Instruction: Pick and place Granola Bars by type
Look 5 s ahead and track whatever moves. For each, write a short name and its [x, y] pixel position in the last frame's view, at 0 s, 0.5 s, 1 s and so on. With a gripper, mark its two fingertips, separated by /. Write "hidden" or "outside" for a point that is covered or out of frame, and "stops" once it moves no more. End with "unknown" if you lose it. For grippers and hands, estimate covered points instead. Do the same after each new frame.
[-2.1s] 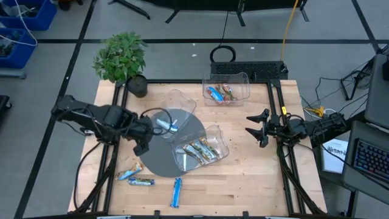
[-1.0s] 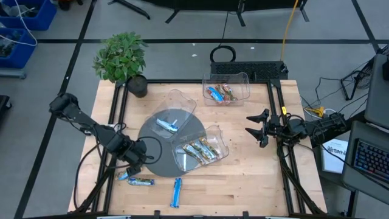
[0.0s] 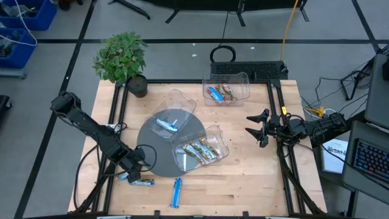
light blue and gold granola bar: [129, 172] [129, 173] [130, 173] [130, 172] [131, 168] [135, 158] [139, 146] [144, 129] [156, 126] [169, 140] [183, 154]
robot's left gripper: [131, 162]/[136, 176] [132, 163]/[137, 176] [133, 162]/[140, 174] [133, 163]/[137, 169] [134, 165]/[134, 165] [140, 155]/[140, 155] [146, 139]/[146, 139] [151, 117]/[151, 117] [168, 117]/[168, 118] [182, 144]/[182, 144] [191, 155]/[191, 156]

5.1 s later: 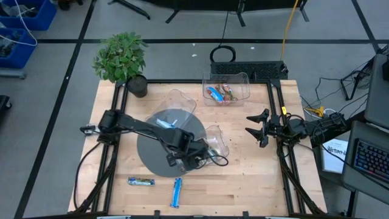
robot's left gripper: [191, 156]/[191, 156] [192, 156]/[192, 156] [195, 148]/[189, 152] [199, 142]/[187, 150] [196, 135]/[185, 146] [188, 107]/[184, 125] [169, 111]/[175, 128] [164, 138]/[174, 148] [158, 174]/[170, 185] [166, 188]/[176, 194] [169, 189]/[179, 194]

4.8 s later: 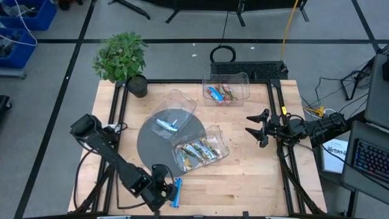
bright blue granola bar: [176, 192] [176, 192] [176, 192] [177, 190] [177, 182] [173, 163] [169, 144] [166, 118] [163, 102] [162, 99] [163, 97]
robot's left gripper: [165, 186]/[175, 191] [173, 189]/[182, 193] [173, 188]/[181, 191] [175, 186]/[178, 187] [176, 185]/[176, 185] [168, 177]/[169, 177] [167, 150]/[167, 151] [169, 112]/[170, 112] [167, 96]/[167, 97] [164, 90]/[164, 90] [165, 90]/[165, 91]

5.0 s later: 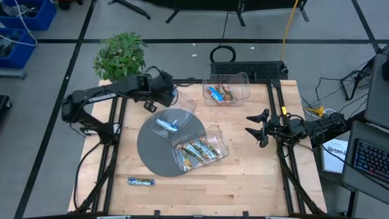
bright blue granola bar: [163, 97] [172, 111] [172, 117] stops
robot's left gripper: [165, 90]/[165, 91] [171, 106]/[171, 106] [168, 115]/[168, 116] [170, 119]/[170, 119] [170, 116]/[167, 119] [169, 109]/[165, 116] [173, 94]/[171, 103] [165, 104]/[165, 113] [147, 126]/[147, 136] [144, 151]/[143, 161] [138, 170]/[137, 180]

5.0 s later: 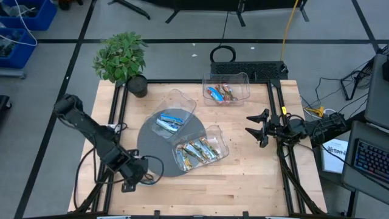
dark blue and silver granola bar: [141, 181] [141, 181] [141, 181] [142, 177] [146, 165] [149, 154] [154, 129] [160, 107] [165, 106] [171, 106] [175, 111]
robot's left gripper: [138, 170]/[137, 180] [139, 176]/[138, 186] [143, 177]/[142, 186] [145, 177]/[145, 181] [151, 175]/[151, 176] [157, 157]/[157, 157] [163, 125]/[163, 126] [163, 92]/[163, 92] [172, 92]/[172, 93] [177, 102]/[177, 102] [178, 112]/[178, 113]

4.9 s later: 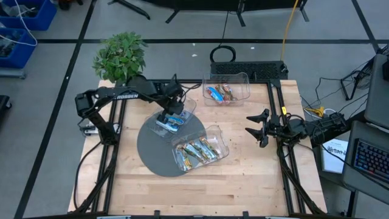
robot's left gripper: [177, 112]/[176, 112] [178, 116]/[178, 116] [179, 113]/[177, 117] [178, 105]/[175, 113] [172, 103]/[169, 116] [164, 107]/[162, 121] [155, 121]/[153, 136] [152, 135]/[146, 148] [149, 136]/[143, 149] [147, 142]/[139, 156] [148, 146]/[140, 159]

